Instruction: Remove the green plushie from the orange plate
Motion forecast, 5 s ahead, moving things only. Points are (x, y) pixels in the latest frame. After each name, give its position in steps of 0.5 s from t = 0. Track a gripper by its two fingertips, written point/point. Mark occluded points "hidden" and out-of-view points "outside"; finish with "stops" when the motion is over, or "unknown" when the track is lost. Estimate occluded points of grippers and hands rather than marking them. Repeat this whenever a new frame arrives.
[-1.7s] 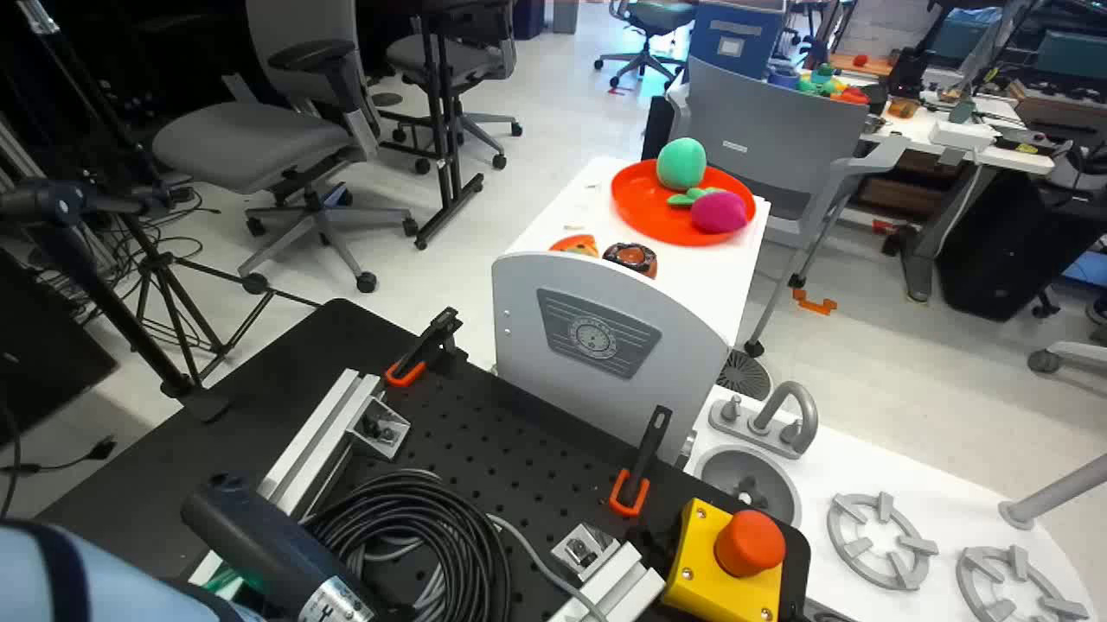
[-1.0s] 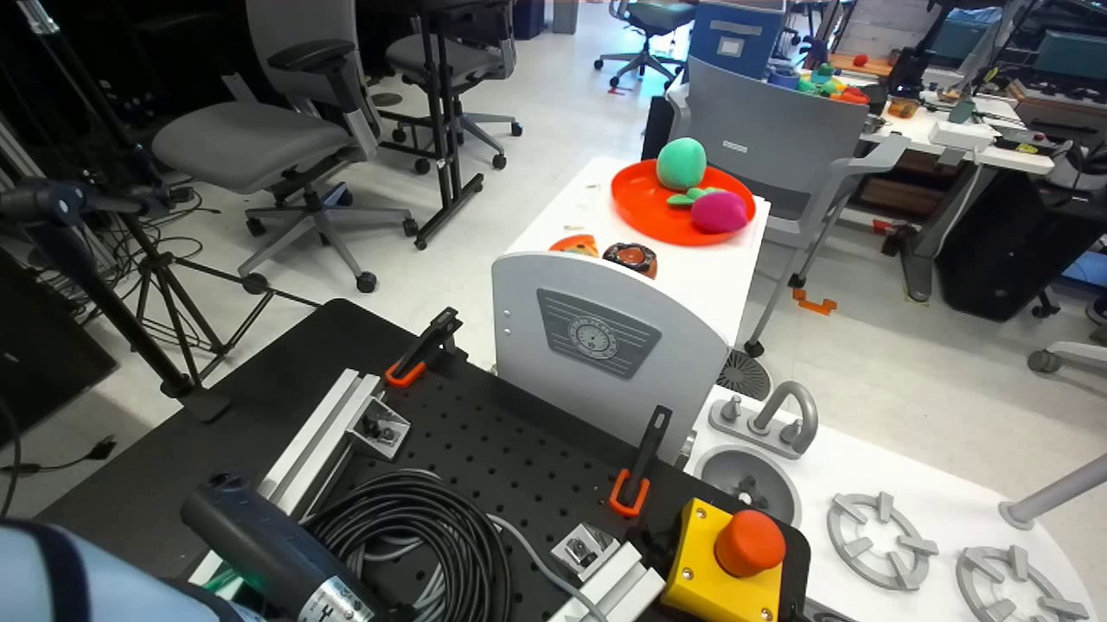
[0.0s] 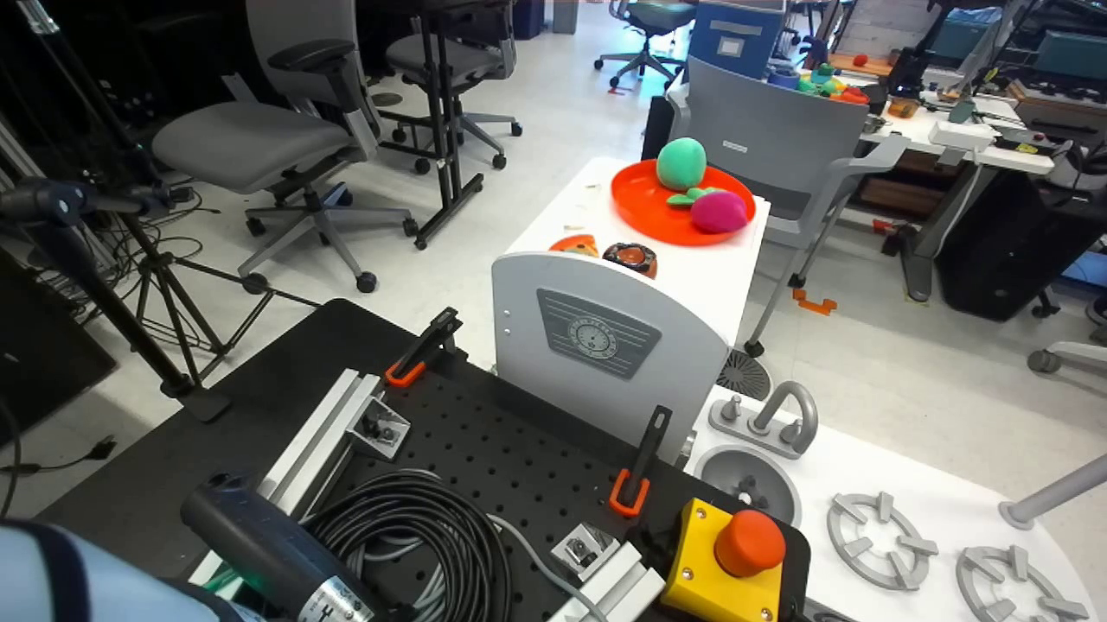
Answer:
gripper: outside outside outside outside outside outside outside outside outside outside (724, 66)/(675, 15)

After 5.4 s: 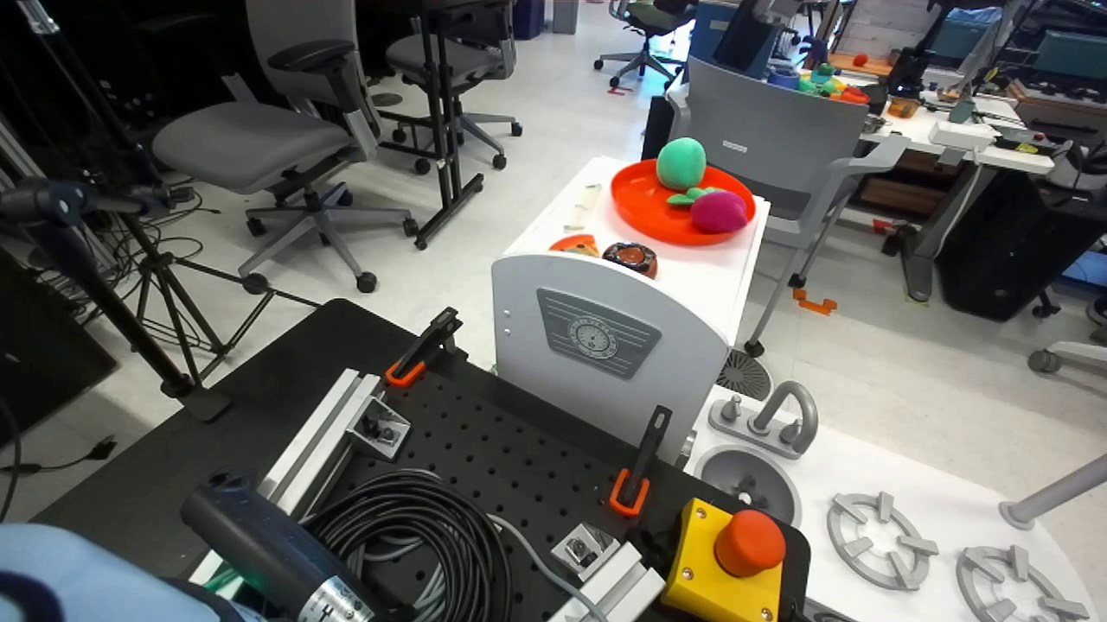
gripper: (730, 66)/(671, 18) (739, 48)/(642, 11) (744, 39)/(661, 22) (741, 23)/(683, 8) (746, 35)/(694, 20) (768, 37)/(716, 20) (805, 35)/(772, 16) (763, 25)/(696, 7) (764, 13)/(656, 2) (770, 4)/outside (752, 2)/outside

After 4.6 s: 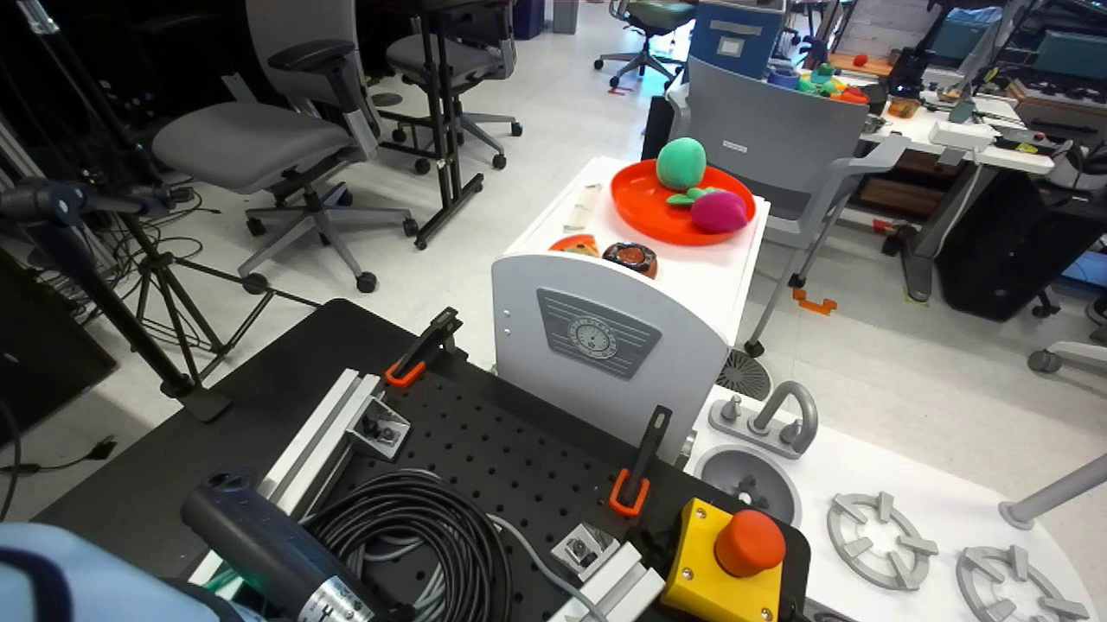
gripper: (765, 2)/outside (750, 3)/outside (740, 1)/outside (753, 4)/outside (807, 1)/outside outside outside outside outside outside outside

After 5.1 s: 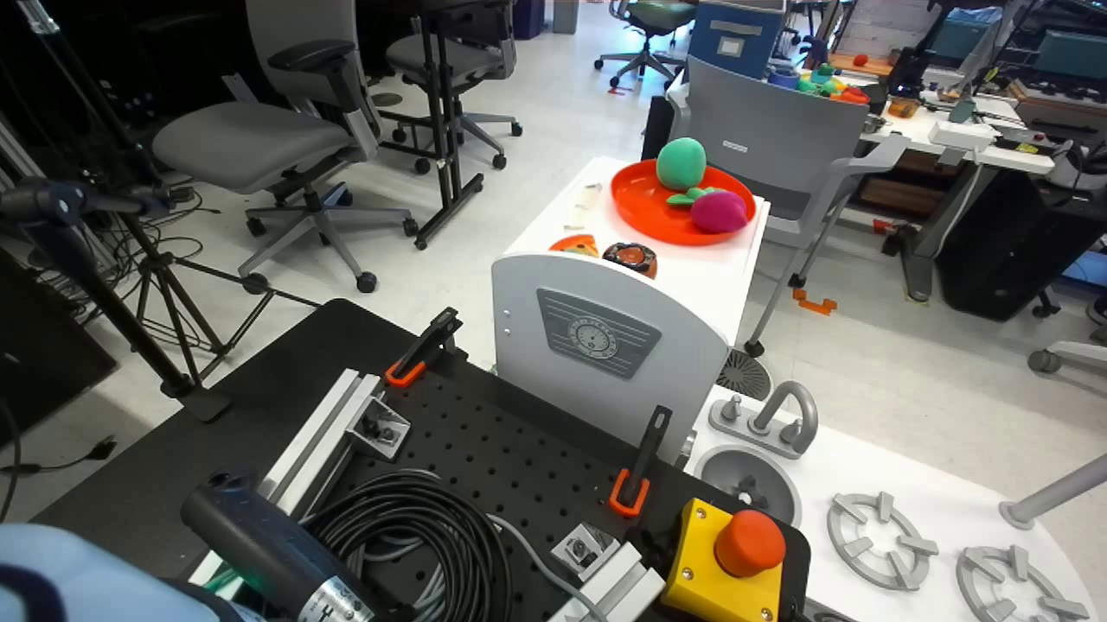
gripper: outside (849, 5)/outside outside outside outside (844, 45)/(790, 20) (845, 79)/(791, 54) (843, 95)/(788, 71) (843, 107)/(781, 83) (841, 110)/(780, 86) (788, 127)/(740, 104)

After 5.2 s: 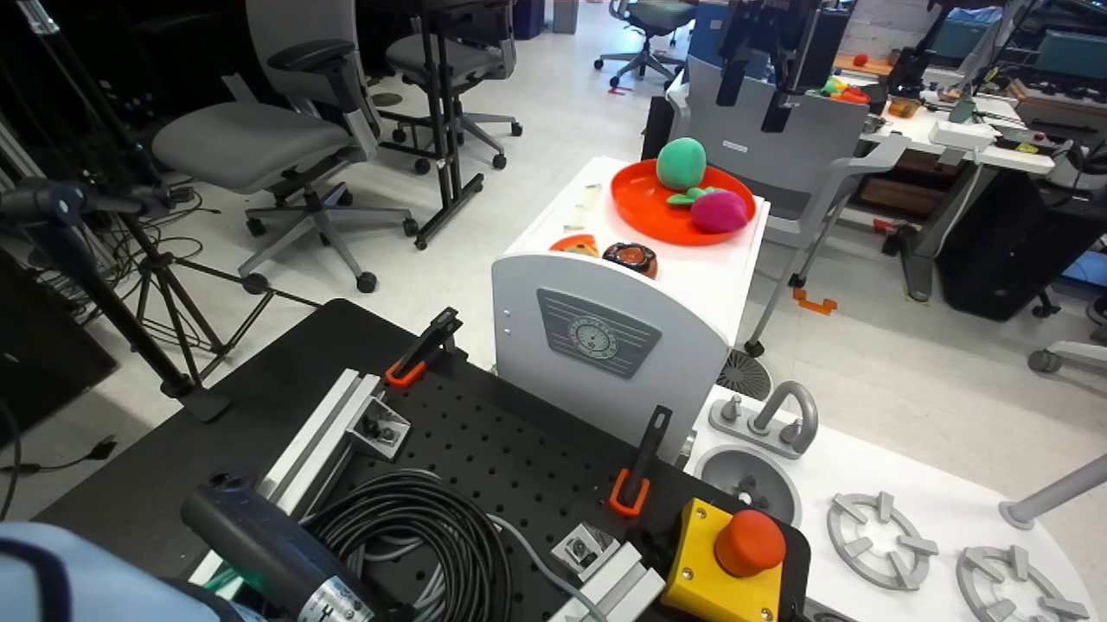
gripper: (770, 133)/(727, 110) (769, 128)/(729, 106) (760, 129)/(723, 107) (735, 147)/(700, 130) (738, 154)/(703, 140) (734, 154)/(700, 139) (730, 152)/(696, 137) (722, 155)/(702, 146) (713, 152)/(712, 152) stops

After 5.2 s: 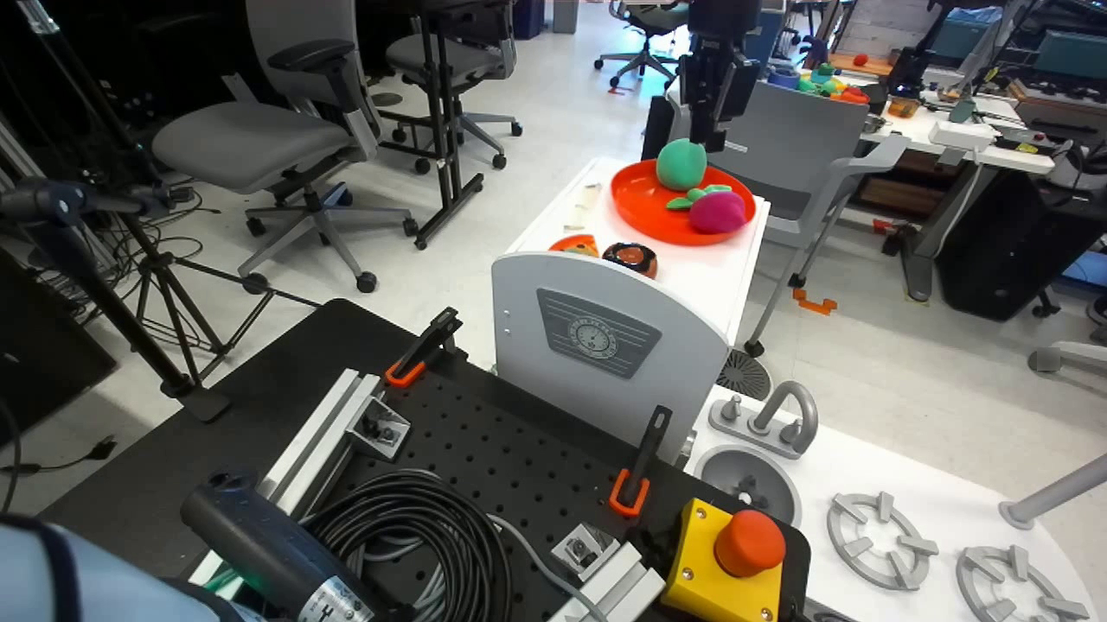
green plush ball: (681, 164) (681, 164) (681, 164) (681, 164) (681, 164) (682, 163) (683, 162) (685, 161) (687, 151) (690, 135) (692, 126)
gripper: (713, 152)/(698, 144) (699, 141)/(672, 122) (695, 140)/(668, 120) (695, 148)/(667, 128) (694, 156)/(666, 137) (686, 155)/(674, 147) (683, 151)/(681, 150) (685, 153)/(683, 152) (687, 141)/(685, 140) (690, 122)/(689, 121) (698, 112)/(697, 111)

